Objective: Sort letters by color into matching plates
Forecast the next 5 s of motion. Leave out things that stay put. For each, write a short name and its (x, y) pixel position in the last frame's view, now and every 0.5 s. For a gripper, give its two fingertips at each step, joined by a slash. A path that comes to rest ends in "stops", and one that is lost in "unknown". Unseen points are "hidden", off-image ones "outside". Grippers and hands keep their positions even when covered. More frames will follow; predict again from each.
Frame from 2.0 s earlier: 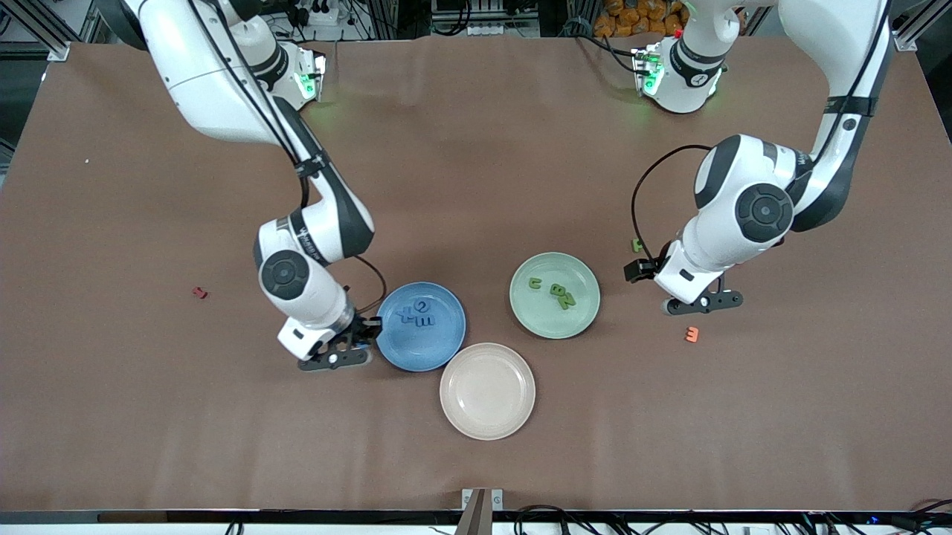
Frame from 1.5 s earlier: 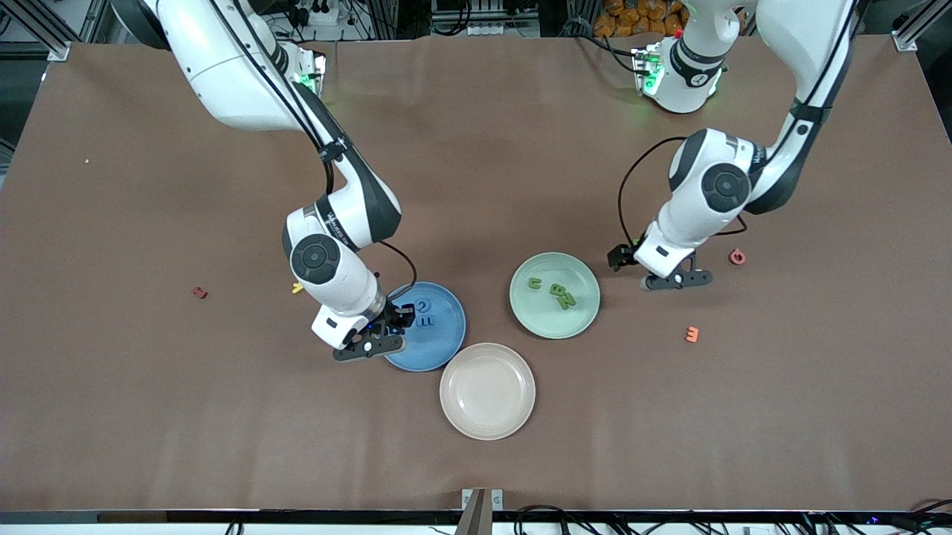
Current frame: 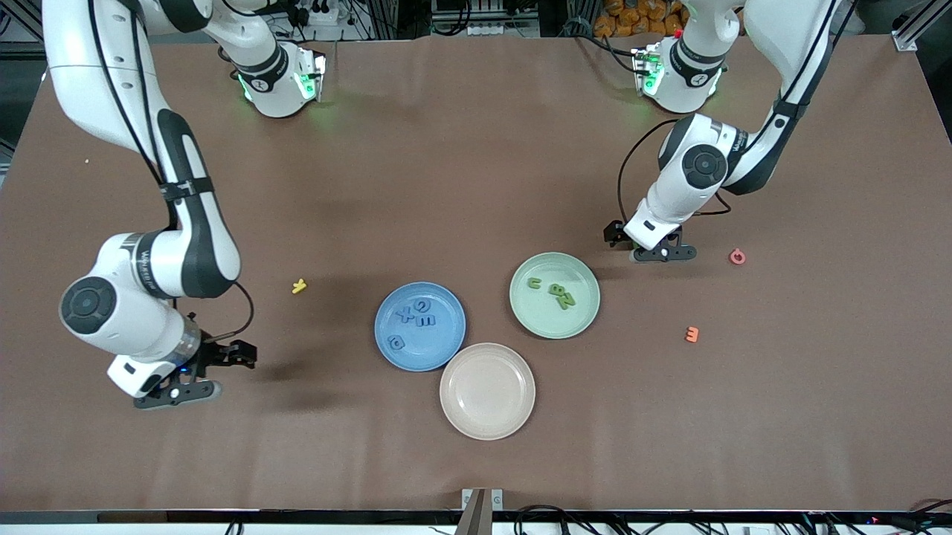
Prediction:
robot's left gripper: (612, 244)/(649, 242) (611, 243)/(647, 241) (615, 238)/(651, 239) (622, 242)/(658, 244) (623, 242)/(654, 244) (626, 243)/(649, 244) (632, 245)/(643, 245) (632, 248)/(643, 249) (635, 263)/(646, 264) (613, 269)/(625, 270) (572, 283)/(583, 283)
robot's right gripper: (205, 372)/(250, 364) (149, 348)/(197, 344) (106, 286)/(159, 292) (79, 224)/(138, 233) (58, 204)/(119, 213) (55, 215)/(116, 225) (48, 216)/(109, 226) stops

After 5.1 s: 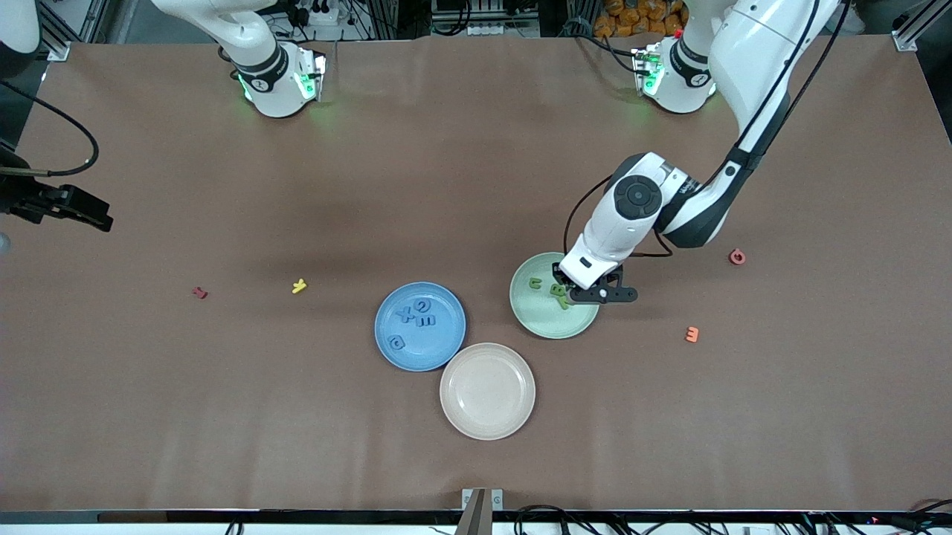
robot's left gripper: (567, 288)/(579, 288) (550, 294)/(562, 294) (539, 295)/(552, 295) (534, 307)/(574, 306) (583, 312)/(630, 314) (624, 298)/(674, 299) (663, 276)/(718, 273) (700, 259)/(758, 255) (724, 227)/(785, 222) (767, 218)/(828, 213) (789, 216)/(849, 210)
robot's right gripper: (46, 219)/(108, 226) (70, 223)/(128, 227) (75, 230)/(134, 227) stops

